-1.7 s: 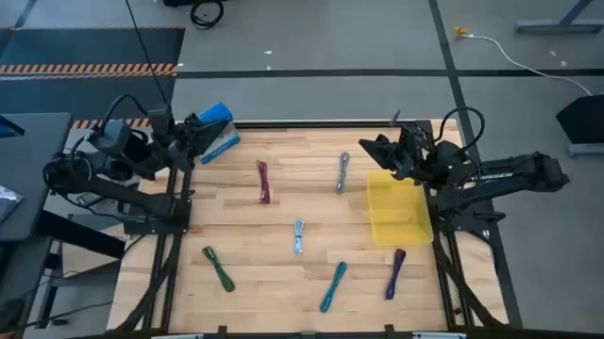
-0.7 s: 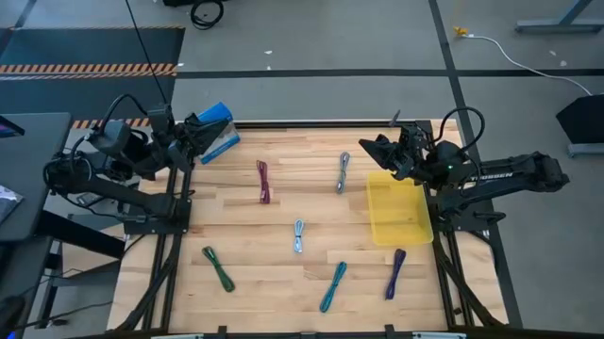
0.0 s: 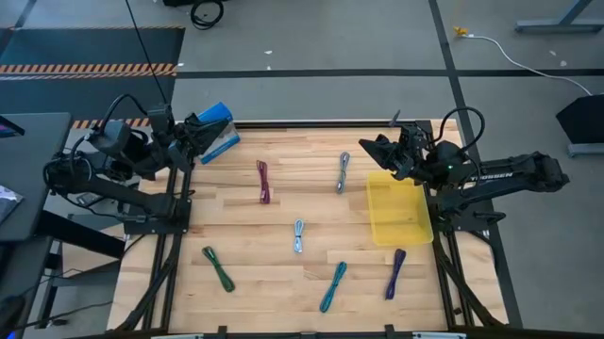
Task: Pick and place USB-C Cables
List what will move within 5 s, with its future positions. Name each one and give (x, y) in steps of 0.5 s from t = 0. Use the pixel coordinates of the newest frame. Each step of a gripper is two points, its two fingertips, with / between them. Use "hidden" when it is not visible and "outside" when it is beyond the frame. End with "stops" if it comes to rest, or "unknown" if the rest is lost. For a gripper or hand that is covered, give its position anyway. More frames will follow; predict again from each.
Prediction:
maroon coiled cable: (263, 182) (263, 182) (263, 182) (263, 182) (263, 182) (264, 182) (265, 183) (271, 188) (290, 170) (307, 161) (319, 170)
robot's left gripper: (230, 121)/(229, 121) (232, 122)/(232, 123) (241, 168)/(242, 169) (246, 183)/(247, 184) (248, 175)/(261, 179) (256, 180)/(274, 182) (260, 184)/(277, 187) (269, 191)/(274, 192) (292, 179)/(293, 179) (311, 167)/(312, 167) (319, 177)/(320, 178)
robot's right gripper: (360, 141)/(359, 141) (361, 139)/(360, 139) (355, 137)/(355, 137) (330, 187)/(331, 184) (332, 206)/(332, 202) (339, 219)/(339, 216) (339, 216)/(339, 214) (340, 218)/(340, 215) (347, 223)/(345, 220) (341, 166)/(337, 162) (331, 151)/(328, 147)

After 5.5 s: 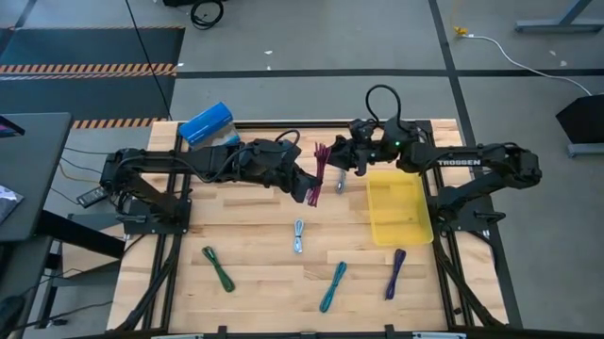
maroon coiled cable: (319, 174) (321, 182) (353, 200) (377, 208) (387, 207) (396, 206) stops
robot's left gripper: (320, 182)/(321, 183) (314, 179)/(318, 182) (299, 170)/(302, 174) (299, 176)/(302, 180) (299, 175)/(302, 179) (299, 176)/(302, 180) (281, 179)/(287, 182) (285, 211)/(294, 214) (294, 221)/(309, 224) (290, 234)/(305, 237) (295, 233)/(300, 234)
robot's right gripper: (318, 157)/(314, 153) (317, 157)/(317, 157) (344, 194)/(345, 194) (392, 196)/(393, 195) (409, 198)/(410, 197) (407, 197)/(411, 197) (386, 201)/(394, 199) (350, 177)/(353, 177) (350, 176)/(349, 175) (355, 184)/(352, 184) (356, 186)/(354, 186)

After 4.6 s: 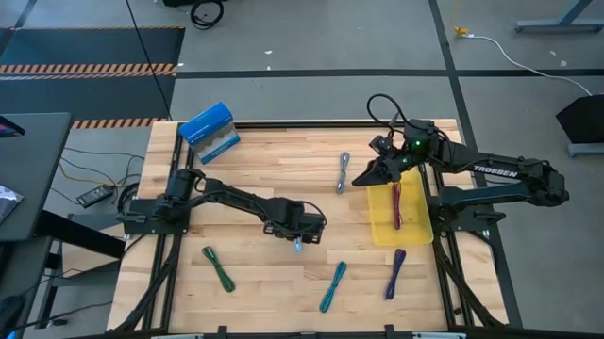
light blue coiled cable: (298, 235) (297, 232) (297, 229) (305, 208) (319, 175) (323, 174) (323, 176) (328, 183) (375, 202) (378, 208) (380, 212)
robot's left gripper: (290, 235)/(304, 237) (296, 233)/(299, 234) (298, 231)/(298, 231) (303, 202)/(303, 202) (315, 174)/(315, 174) (320, 172)/(320, 172) (320, 175)/(320, 175) (309, 179)/(314, 180) (292, 189)/(298, 192) (292, 191)/(299, 192) (267, 210)/(279, 215)
robot's right gripper: (355, 185)/(353, 184) (356, 186)/(354, 186) (356, 186)/(354, 186) (357, 186)/(354, 185) (344, 163)/(342, 160) (332, 165)/(330, 162) (325, 160)/(323, 157) (329, 170)/(329, 169) (369, 193)/(370, 193) (390, 198)/(393, 197) (386, 206)/(396, 203)

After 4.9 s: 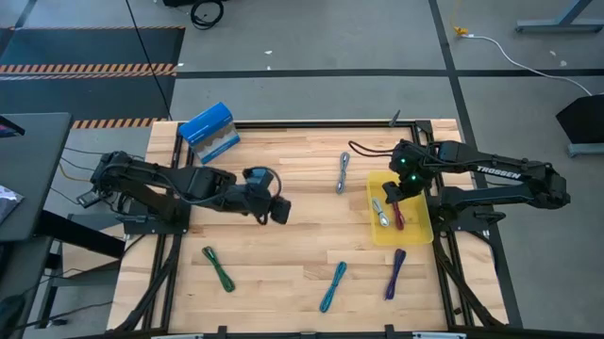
robot's left gripper: (279, 204)/(290, 208) (225, 231)/(240, 234) (240, 262)/(254, 261) (238, 254)/(252, 251) (225, 263)/(240, 262) (210, 279)/(222, 280) (219, 286)/(230, 286) (224, 271)/(235, 270) (221, 270)/(232, 268) (214, 270)/(225, 268) (220, 273)/(231, 272)
robot's right gripper: (386, 204)/(396, 201) (375, 202)/(382, 201) (372, 206)/(368, 203) (394, 200)/(380, 201) (395, 205)/(380, 206) (389, 199)/(376, 201) (388, 198)/(376, 201) (391, 205)/(378, 208) (405, 216)/(390, 219) stops

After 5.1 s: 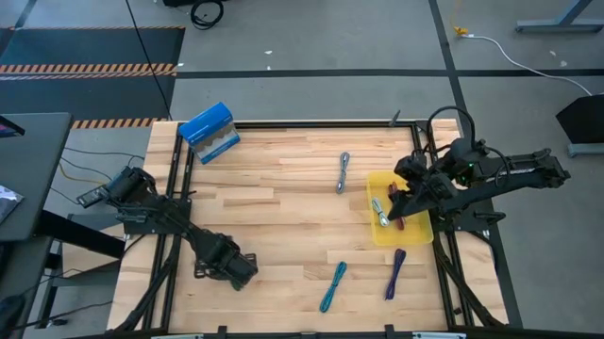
dark green coiled cable: hidden (263, 257) (297, 234) (310, 229) (322, 225) (335, 220) (336, 218) (338, 216) (347, 215) (367, 215) (388, 215)
robot's left gripper: (225, 273)/(234, 272) (265, 265)/(266, 265) (303, 241)/(303, 241) (326, 223)/(326, 223) (341, 222)/(341, 222) (340, 230)/(340, 230) (341, 221)/(342, 221) (341, 221)/(343, 221) (320, 217)/(324, 220) (302, 203)/(305, 208) (301, 209)/(303, 215)
robot's right gripper: (403, 214)/(389, 219) (397, 208)/(383, 211) (379, 195)/(370, 198) (348, 201)/(343, 202) (345, 212)/(338, 213) (347, 203)/(341, 204) (338, 199)/(333, 200) (332, 193)/(330, 194) (340, 201)/(339, 201) (366, 197)/(367, 197) (387, 202)/(388, 202)

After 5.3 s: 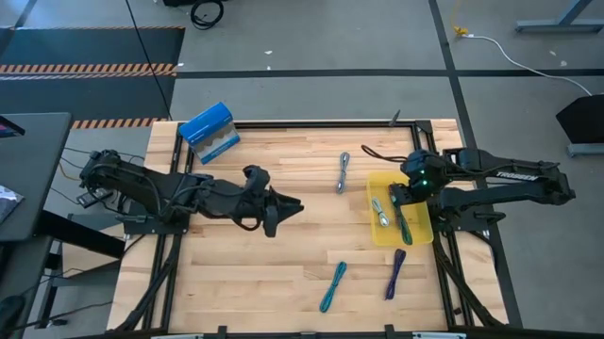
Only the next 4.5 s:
dark green coiled cable: (400, 216) (408, 215) stops
robot's left gripper: (301, 203)/(304, 208) (299, 188)/(303, 193) (299, 192)/(303, 195) (298, 205)/(302, 209) (321, 224)/(326, 226) (334, 244)/(338, 244) (341, 251)/(345, 249) (337, 244)/(342, 245) (351, 242)/(356, 246) (348, 273)/(353, 278)
robot's right gripper: (395, 206)/(396, 205) (402, 206)/(403, 206) (406, 200)/(412, 198) (396, 197)/(406, 195) (372, 198)/(377, 195) (378, 203)/(372, 200) (380, 207)/(373, 204) (381, 210)/(373, 206) (399, 216)/(389, 215) (407, 218)/(396, 216)

